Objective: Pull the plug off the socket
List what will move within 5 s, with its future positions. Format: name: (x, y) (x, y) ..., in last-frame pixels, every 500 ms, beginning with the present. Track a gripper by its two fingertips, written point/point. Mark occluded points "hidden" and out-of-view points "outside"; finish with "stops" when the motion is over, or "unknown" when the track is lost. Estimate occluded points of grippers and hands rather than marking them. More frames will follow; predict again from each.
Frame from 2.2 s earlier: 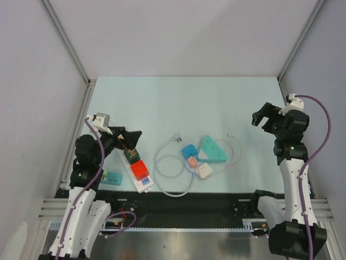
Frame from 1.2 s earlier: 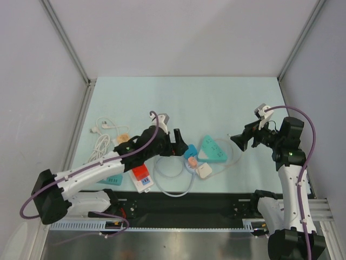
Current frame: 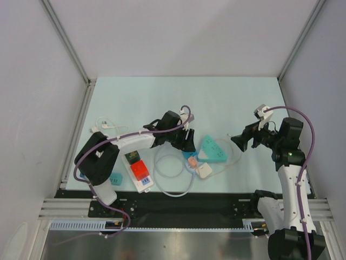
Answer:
blue square plug adapter: (189, 151) (190, 151) (191, 150) (193, 145) (195, 143) (193, 145) (193, 144) (193, 144) (194, 144) (197, 143) (183, 128)
teal triangular adapter: (211, 151) (211, 151) (211, 150) (213, 142) (215, 141) (214, 145) (214, 146) (214, 148) (214, 148) (217, 146) (220, 144)
round pale blue socket with cord: (194, 163) (194, 163) (194, 162) (197, 157) (199, 154) (196, 155) (195, 153) (195, 151) (195, 150) (198, 149) (201, 145)
pink charger with cable: (192, 162) (193, 162) (194, 160) (198, 158) (199, 157) (193, 159) (192, 158) (191, 158) (191, 158) (193, 156) (196, 152)
white square plug adapter: (204, 171) (204, 170) (205, 169) (208, 164) (208, 162) (203, 165) (203, 164) (202, 163) (201, 164) (204, 162) (206, 160)
robot's left gripper: (187, 147)/(195, 150) (188, 149)/(194, 152) (191, 152)/(192, 153) (194, 146)/(196, 147) (197, 144)/(198, 145) (193, 146)/(194, 149) (193, 145)/(194, 147) (194, 145)/(195, 147) (194, 144)/(195, 146) (199, 145)/(200, 148) (189, 133)/(191, 135)
robot's right gripper: (232, 138)/(245, 127) (232, 138)/(245, 127) (232, 138)/(246, 127) (228, 139)/(240, 129) (226, 140)/(234, 127) (218, 148)/(220, 133) (212, 151)/(212, 142) (212, 149)/(212, 145) (211, 148)/(212, 144) (213, 147)/(214, 144) (214, 146)/(216, 142)

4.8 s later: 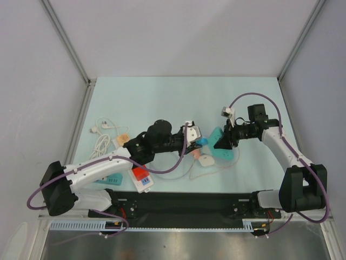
blue square plug adapter: (201, 142) (162, 111) (134, 100) (127, 98) (132, 101) stops
pink charger with cable: (196, 153) (196, 151) (197, 148) (197, 148) (198, 147) (198, 147) (198, 147) (197, 155) (197, 158) (198, 157) (199, 156)
robot's left gripper: (201, 142)/(202, 145) (164, 111)/(166, 112) (135, 100)/(136, 99) (128, 98)/(129, 96) (124, 105)/(129, 97) (136, 104)/(145, 99) (178, 124)/(186, 132) (194, 134)/(200, 145) (199, 141)/(202, 152) (201, 145)/(202, 149) (202, 142)/(203, 146)

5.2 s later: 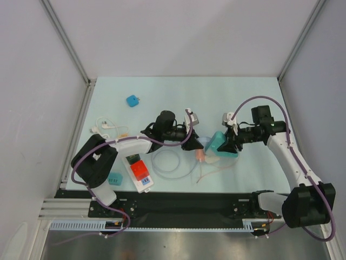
teal triangular adapter: (221, 146) (220, 146) (218, 147) (217, 146) (217, 146) (222, 144) (246, 117) (254, 101) (249, 98) (253, 99) (257, 99)
round pale blue socket with cord: (203, 144) (202, 144) (200, 144) (199, 143) (197, 140) (194, 138) (191, 136) (187, 141) (186, 144) stops
pink charger with cable: (200, 155) (199, 155) (197, 155) (196, 155) (193, 151) (190, 148) (188, 147) (185, 153) (184, 156) stops
white square plug adapter: (212, 159) (211, 159) (209, 159) (208, 159) (205, 154) (201, 150) (199, 147) (197, 153) (196, 156) stops
robot's left gripper: (201, 141)/(203, 146) (199, 140)/(201, 145) (198, 143)/(200, 147) (198, 140)/(199, 145) (193, 141)/(194, 145) (190, 135)/(192, 139) (185, 135)/(188, 138) (181, 140)/(184, 144) (181, 142)/(183, 146) stops
robot's right gripper: (217, 149)/(218, 143) (216, 146)/(216, 140) (217, 150)/(216, 144) (216, 149)/(216, 143) (212, 151)/(211, 146) (218, 144)/(220, 139) (248, 112)/(254, 111) (252, 96)/(257, 96) (247, 92)/(254, 94) (250, 94)/(264, 98) (253, 99)/(269, 101)

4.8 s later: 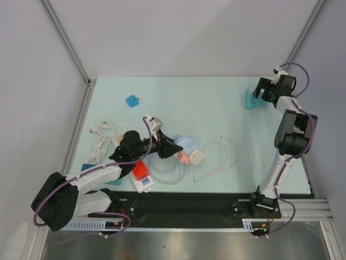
round pale blue socket with cord: (185, 145) (185, 144) (185, 145) (185, 145) (184, 145) (184, 145) (187, 144) (182, 145) (180, 140) (177, 138) (176, 141)
pink charger with cable: (184, 157) (184, 155) (185, 153) (186, 149) (185, 147) hidden hidden hidden (221, 118) hidden hidden
white square plug adapter: (197, 157) (197, 155) (198, 154) hidden hidden hidden hidden (190, 150) (191, 143) stops
robot's left gripper: (180, 144)/(183, 147) (179, 142)/(182, 145) (179, 143)/(182, 144) (178, 143)/(182, 142) (179, 143)/(182, 142) (180, 144)/(183, 143) (184, 141)/(187, 140) (172, 145)/(176, 143) (174, 139)/(178, 138) (171, 137)/(176, 137) (170, 139)/(174, 140)
robot's right gripper: (253, 94)/(268, 98) (244, 111)/(258, 106) (212, 152)/(213, 132) (194, 161)/(194, 140) (186, 156)/(187, 139) (185, 152)/(186, 146) (192, 148)/(192, 143) (187, 152)/(188, 146) (216, 123)/(219, 118) (256, 93)/(262, 91) (273, 86)/(279, 85)

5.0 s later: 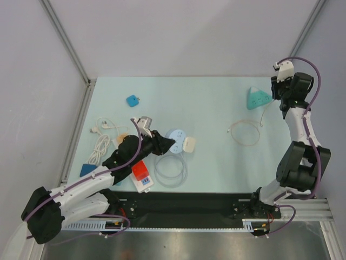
round pale blue socket with cord: (176, 141) (177, 144) (178, 145) (183, 151) (185, 150) (183, 147) (184, 145) (182, 138) (175, 130) (175, 125) (175, 123)
white square plug adapter: (189, 145) (190, 148) (191, 150) (195, 157) (197, 158) (196, 155) (195, 154) (199, 151) hidden hidden hidden
robot's left gripper: (170, 139)/(174, 140) (170, 142)/(174, 143) (172, 143)/(176, 144) (177, 147)/(180, 149) (179, 145)/(181, 148) (179, 143)/(181, 147) (178, 141)/(180, 145) (175, 133)/(178, 137) (167, 128)/(172, 131) (167, 122)/(171, 124) (169, 123)/(172, 124)
robot's right gripper: (273, 88)/(278, 86) (261, 115)/(265, 114) (257, 113)/(270, 111) (242, 116)/(252, 103) (209, 164)/(206, 147) (199, 166)/(196, 151) (196, 160)/(195, 157) (203, 153)/(203, 150) (207, 148)/(208, 145) (242, 123)/(245, 122) (263, 114)/(266, 113)

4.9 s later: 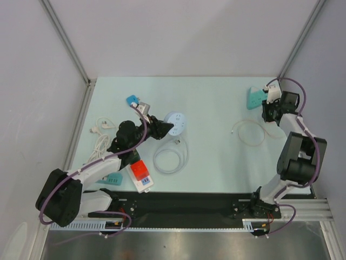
round pale blue socket with cord: (175, 123) (174, 125) (174, 126) (178, 124) (191, 94) (189, 73) (179, 85) (175, 90) stops
robot's left gripper: (169, 122)/(173, 124) (167, 125)/(171, 127) (168, 126)/(171, 127) (170, 126)/(174, 127) (185, 98)/(188, 97) (184, 69)/(187, 67) (173, 90)/(175, 87) (169, 93)/(173, 84) (158, 89)/(169, 80) (138, 108)/(153, 101) (118, 138)/(133, 127)
robot's right gripper: (263, 115)/(266, 115) (261, 115)/(264, 114) (258, 116)/(266, 114) (255, 103)/(266, 99) (231, 130)/(239, 123) (239, 127)/(248, 121) stops

